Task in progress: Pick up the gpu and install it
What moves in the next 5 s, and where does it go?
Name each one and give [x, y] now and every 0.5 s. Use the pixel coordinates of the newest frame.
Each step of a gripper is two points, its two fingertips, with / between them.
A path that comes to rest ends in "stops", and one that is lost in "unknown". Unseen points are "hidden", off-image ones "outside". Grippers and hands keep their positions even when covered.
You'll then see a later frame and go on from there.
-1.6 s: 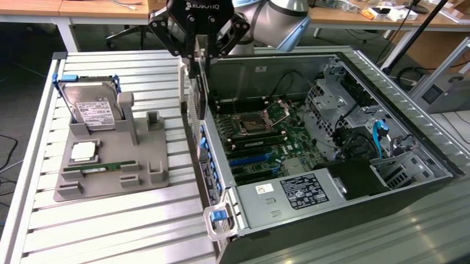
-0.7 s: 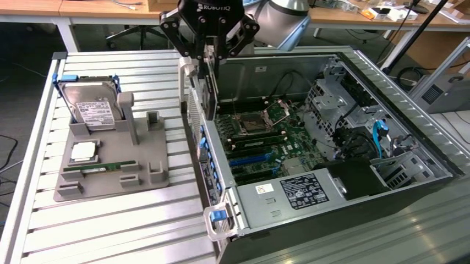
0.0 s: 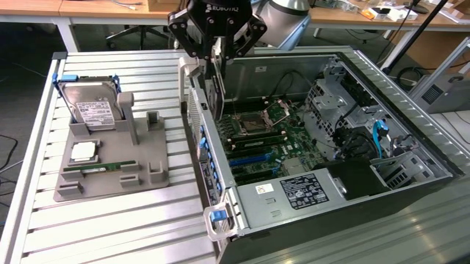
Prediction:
graphics card: [215, 87] [222, 87] [229, 87] [237, 88] [244, 89] [250, 89] [256, 90] [262, 91] [267, 92] [271, 93] [275, 94]
gripper: [228, 73]/[218, 74] [234, 74]/[224, 74] [239, 74]/[229, 74] [247, 74]/[237, 75] [252, 75]/[243, 75] [259, 76]/[250, 76] [266, 76]/[257, 77] [271, 77]/[262, 78] [275, 79]/[266, 79] [279, 80]/[270, 80] [283, 81]/[274, 81]

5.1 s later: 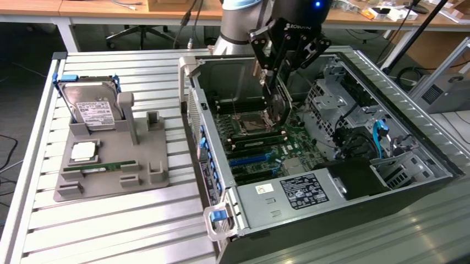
graphics card: [276, 94] [280, 94] [284, 95] [289, 96] [292, 97] [295, 98] [297, 98] stops
gripper: [284, 81]/[275, 82] [287, 83]/[279, 83] [292, 84]/[283, 84] [297, 86]/[289, 86] [300, 87]/[292, 87] [303, 88]/[295, 89] [306, 90]/[298, 90] stops

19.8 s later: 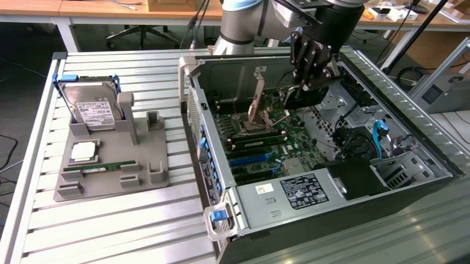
graphics card: [287, 97] [287, 98] [287, 99] [287, 100] [286, 102] [285, 103] [285, 105] stops
gripper: [300, 86]/[304, 92] [300, 87]/[304, 92] [300, 88]/[304, 94] [300, 89]/[304, 94] [298, 90]/[302, 96] [298, 93]/[302, 98] [298, 94]/[302, 100] stops

